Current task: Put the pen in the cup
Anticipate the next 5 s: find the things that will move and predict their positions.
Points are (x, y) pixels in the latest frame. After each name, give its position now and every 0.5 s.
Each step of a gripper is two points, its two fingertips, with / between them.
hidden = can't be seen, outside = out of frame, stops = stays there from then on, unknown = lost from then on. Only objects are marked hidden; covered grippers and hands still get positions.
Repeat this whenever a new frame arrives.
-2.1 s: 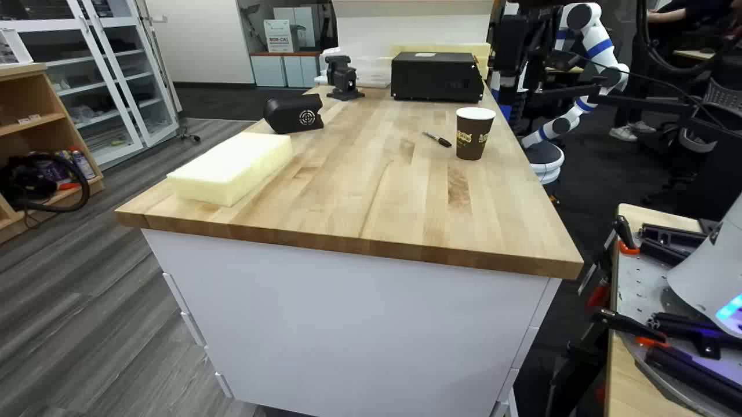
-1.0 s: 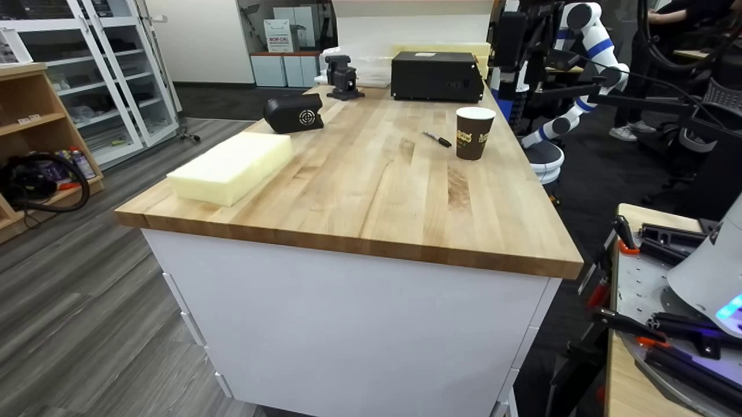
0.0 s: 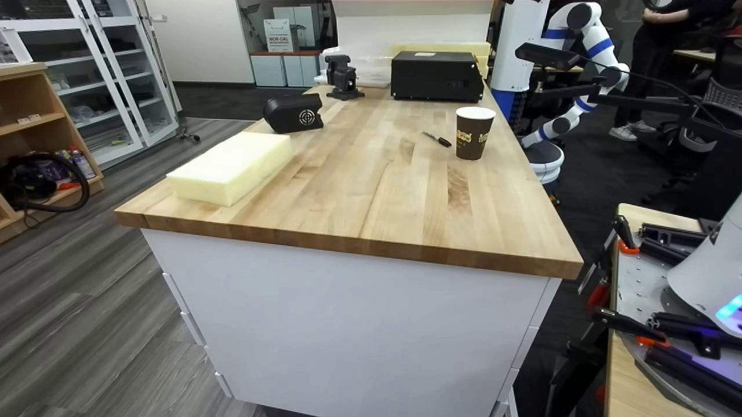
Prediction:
gripper: outside/(508, 2) (490, 21)/(467, 21) (477, 55)/(452, 57) (474, 78)/(450, 82) (461, 98)/(438, 104) (459, 104)/(435, 111) (459, 117)/(436, 124) (452, 123)/(431, 130) (450, 125)/(430, 131) (451, 128)/(429, 135) (444, 134)/(430, 138)

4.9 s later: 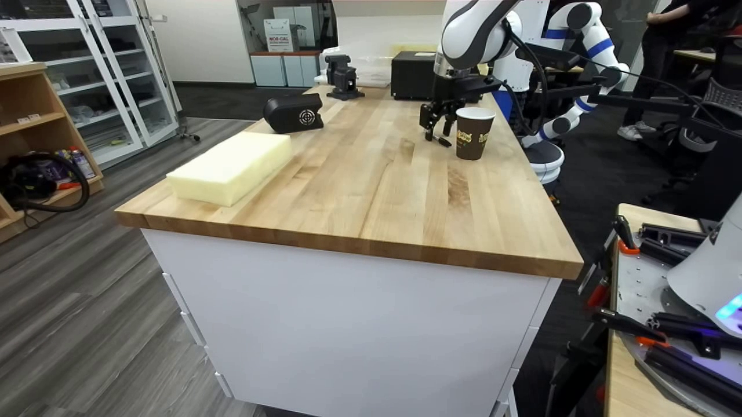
black and gray pen: (436, 139) (439, 138) (441, 130) (442, 121) (443, 112) (442, 105) (442, 97) (442, 86) (443, 79) (464, 87) (465, 116)
gripper: (446, 134)/(429, 139) (439, 135)/(433, 137) (443, 136)/(440, 137) (442, 124)/(439, 125) (441, 112)/(438, 113) (441, 105)/(438, 106) (441, 99)/(437, 100) (437, 84)/(434, 85) (439, 76)/(435, 77) (459, 83)/(456, 85) (477, 72)/(460, 78)

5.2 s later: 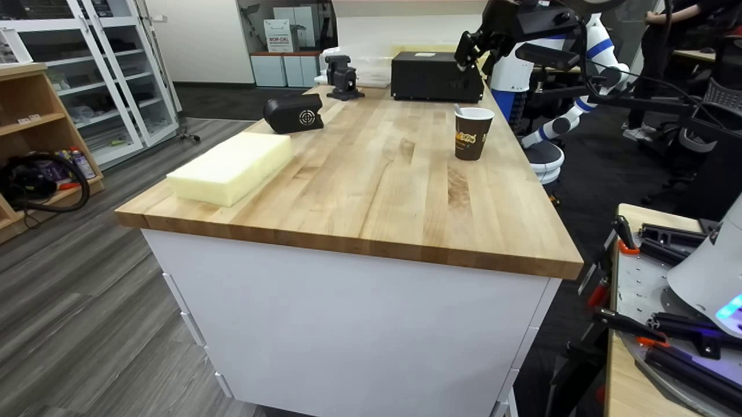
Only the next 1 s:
gripper: (482, 71)/(460, 77) (500, 68)/(468, 73) (505, 63)/(472, 69)

